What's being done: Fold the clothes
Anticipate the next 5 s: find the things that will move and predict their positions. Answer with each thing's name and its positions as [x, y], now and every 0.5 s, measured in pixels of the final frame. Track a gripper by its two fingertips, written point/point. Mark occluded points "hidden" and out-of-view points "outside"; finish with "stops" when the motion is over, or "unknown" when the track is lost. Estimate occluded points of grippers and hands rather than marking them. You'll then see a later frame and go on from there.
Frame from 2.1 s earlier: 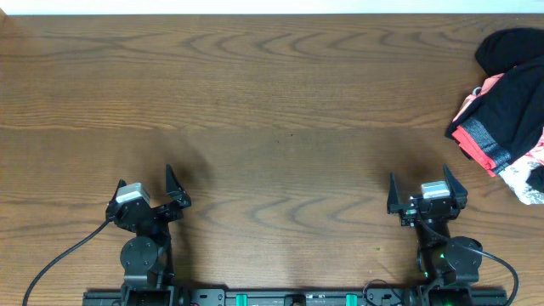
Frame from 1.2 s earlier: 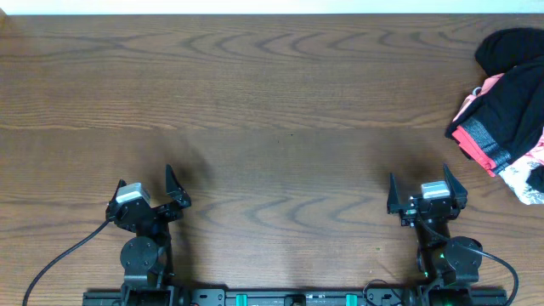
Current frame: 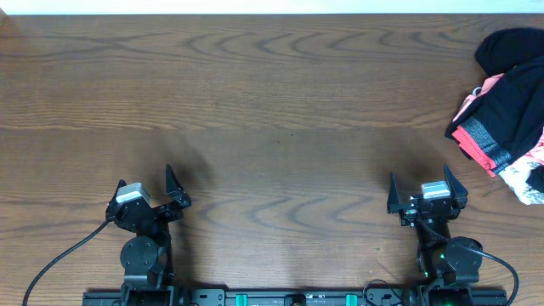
dark leggings with red-trimmed waistband: [505, 116] [505, 116] [505, 116] [505, 116] [505, 116] [505, 116] [505, 116] [504, 116] [456, 118] [412, 121] [381, 125]
robot's left gripper: [126, 173]/[171, 162] [133, 173]/[175, 162] [133, 158]/[178, 146] [143, 161]/[189, 150] [145, 144]/[193, 135] [149, 142]/[196, 133] [149, 141]/[196, 132] [149, 139]/[196, 130] stops
robot's right gripper: [394, 174]/[442, 166] [396, 172]/[443, 169] [409, 156]/[458, 157] [399, 139]/[447, 138] [468, 123]/[513, 146] [482, 142]/[519, 168] [475, 145]/[496, 160] [488, 146]/[488, 146] [421, 63]/[421, 63] [301, 94]/[301, 94] [244, 109]/[244, 109]

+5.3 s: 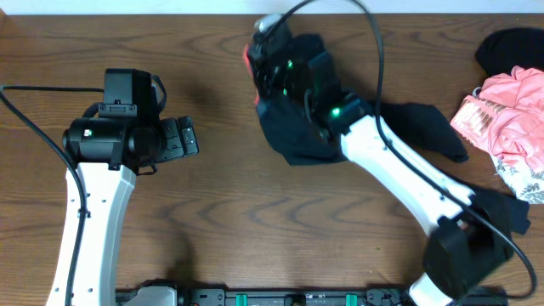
dark leggings with red-trimmed waistband: [361, 128] [361, 129] [363, 129] [367, 130] [393, 131] [387, 132] [347, 145] [326, 151] [303, 134] [314, 103] [314, 99]
robot's left gripper: [150, 135]/[196, 126] [150, 131]/[196, 122] [153, 125]/[199, 117] [157, 127]/[202, 118] [159, 126]/[203, 118] [169, 122]/[201, 116] [167, 122]/[203, 115] [187, 129]/[228, 120] [200, 124]/[238, 112] [224, 95]/[256, 88] [249, 79]/[277, 81]
robot's right gripper: [249, 53]/[257, 49] [298, 84]/[337, 75] [327, 130]/[360, 118] [335, 136]/[340, 134] [394, 126]/[397, 127] [356, 100]/[356, 100] [286, 115]/[286, 115] [292, 110]/[292, 110] [276, 88]/[276, 88] [301, 47]/[301, 47] [305, 45]/[305, 45]

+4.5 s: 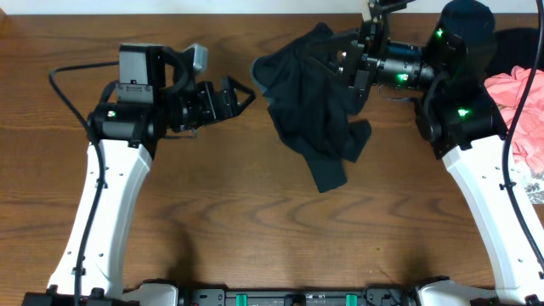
dark leggings with red-trimmed waistband: [315, 101] [314, 99] [315, 97] [316, 93] [316, 85] [278, 104] [249, 121] [245, 122] [245, 122] [246, 121] [254, 118]
robot's left gripper: [227, 93]/[259, 86] [250, 79]/[277, 81] [260, 75]/[283, 81] [282, 81]/[297, 87] [274, 66]/[274, 66] [212, 51]/[213, 51] [169, 83]/[170, 83] [162, 83]/[163, 83] [153, 84]/[154, 83] [153, 84]/[154, 84] [151, 71]/[152, 70]
robot's right gripper: [300, 47]/[300, 47] [308, 44]/[308, 44] [321, 36]/[321, 36] [323, 36]/[323, 36] [345, 33]/[345, 33] [353, 76]/[365, 78] [326, 138]/[362, 129] [320, 164]/[344, 159] [315, 164]/[344, 158] [330, 170]/[333, 170] [381, 123]/[381, 123]

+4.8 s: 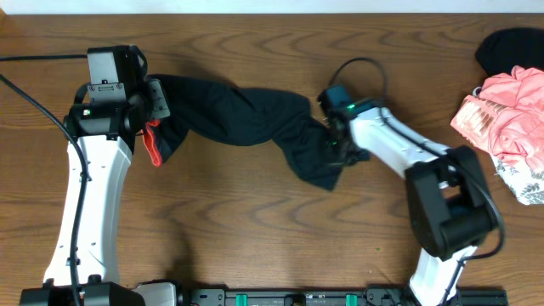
dark leggings with red-trimmed waistband: [248, 121] [263, 113] [279, 106] [292, 102] [286, 83] [281, 58] [280, 85] [272, 104] [264, 139] [264, 154] [264, 154]
robot's left gripper: [153, 83]/[154, 83] [147, 55]/[148, 55] [146, 51]/[147, 51] [155, 96]/[157, 96] [143, 36]/[144, 36] outside [169, 83]/[170, 83] [159, 113]/[159, 113] [136, 141]/[139, 140] [133, 151]/[140, 149] [166, 125]/[167, 125]
robot's right gripper: [341, 163]/[341, 163] [462, 81]/[462, 81] [470, 91]/[470, 91] [466, 109]/[466, 109] [462, 100]/[462, 100] [470, 38]/[470, 38] [443, 106]/[443, 106] [456, 109]/[456, 109] [472, 148]/[472, 148] [454, 176]/[465, 184] [435, 151]/[436, 152]

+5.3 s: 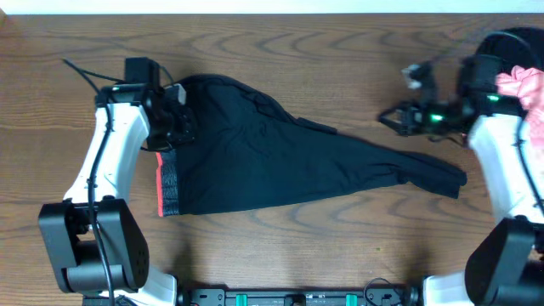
dark leggings with red-trimmed waistband: [264, 154] [264, 154] [264, 154] [264, 154] [264, 154] [264, 154] [274, 150] [293, 143] [311, 136] stops
robot's left gripper: [198, 129]/[198, 129] [201, 153]/[201, 153] [201, 177]/[202, 176] [201, 176]/[201, 176] [201, 176]/[201, 176] [201, 176]/[201, 176] [200, 178]/[201, 178] [200, 178]/[201, 178] [200, 178]/[201, 178] [200, 138]/[201, 138] [202, 55]/[219, 56]
robot's right gripper: [378, 115]/[378, 115] [306, 92]/[306, 92] [304, 111]/[304, 111] [303, 135]/[303, 135] [301, 131]/[301, 131] [306, 134]/[306, 134] [321, 119]/[321, 119] [380, 105]/[380, 105] [405, 89]/[410, 91] [404, 100]/[413, 102] [421, 102]/[438, 106]

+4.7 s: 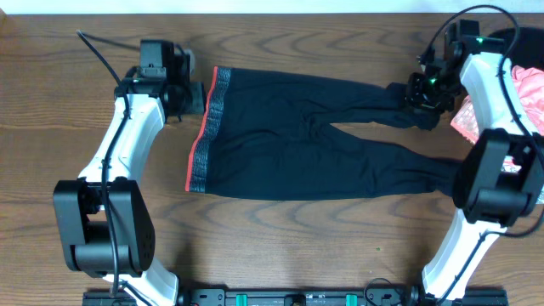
dark leggings with red-trimmed waistband: [311, 136] [311, 136] [311, 136] [297, 134] [285, 133] [283, 133] [283, 133] [285, 134] stops
robot's left gripper: [195, 87]/[209, 86] [234, 56]/[250, 59] [249, 90]/[263, 94] [219, 86]/[234, 87] [193, 85]/[208, 84] [194, 89]/[209, 87] stops
robot's right gripper: [403, 106]/[416, 110] [419, 114]/[435, 118] [404, 123]/[418, 126] [389, 121]/[403, 124] [384, 96]/[405, 100] [377, 100]/[394, 104] [376, 89]/[391, 94] [383, 93]/[383, 93] [423, 35]/[435, 37] [402, 84]/[417, 87] [383, 82]/[398, 85]

